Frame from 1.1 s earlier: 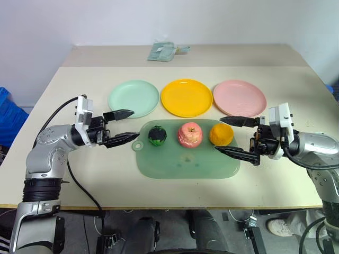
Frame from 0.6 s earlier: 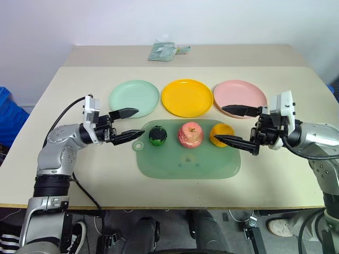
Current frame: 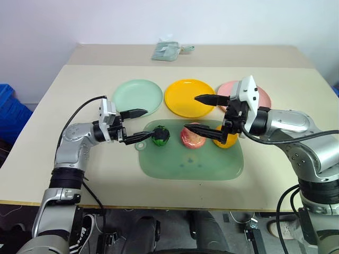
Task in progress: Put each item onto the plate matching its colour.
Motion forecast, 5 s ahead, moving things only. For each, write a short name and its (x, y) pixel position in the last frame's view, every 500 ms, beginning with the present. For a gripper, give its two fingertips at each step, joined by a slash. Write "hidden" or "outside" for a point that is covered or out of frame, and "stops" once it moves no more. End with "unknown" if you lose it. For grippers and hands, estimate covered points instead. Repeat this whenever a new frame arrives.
green and black mangosteen: (160, 135) (160, 135) (161, 135) (136, 85) (128, 87) (122, 94) (117, 102) (117, 102) (112, 103) (117, 102) (117, 102)
pink apple: (193, 135) (193, 135) (193, 135) (193, 135) (191, 135) (190, 135) (188, 135) (234, 81) (253, 94) (257, 95) (259, 95)
orange: (225, 136) (225, 136) (225, 136) (225, 136) hidden hidden hidden (222, 135) (218, 133) (220, 134) (213, 117)
left gripper: (148, 112)/(155, 132) (163, 122)/(168, 142) (165, 128)/(171, 143) (138, 78)/(151, 84) (137, 88)/(146, 97) (141, 105)/(146, 119) (145, 121)/(147, 141) (144, 105)/(151, 124) (143, 108)/(149, 128) (145, 119)/(147, 139) (140, 117)/(146, 136)
right gripper: (194, 98)/(183, 125) (193, 102)/(183, 128) (195, 103)/(184, 129) (201, 87)/(186, 109) (199, 96)/(186, 116) (195, 110)/(184, 128) (190, 124)/(183, 140) (233, 74)/(226, 83) (251, 76)/(240, 78) (227, 113)/(215, 131) (215, 103)/(206, 120)

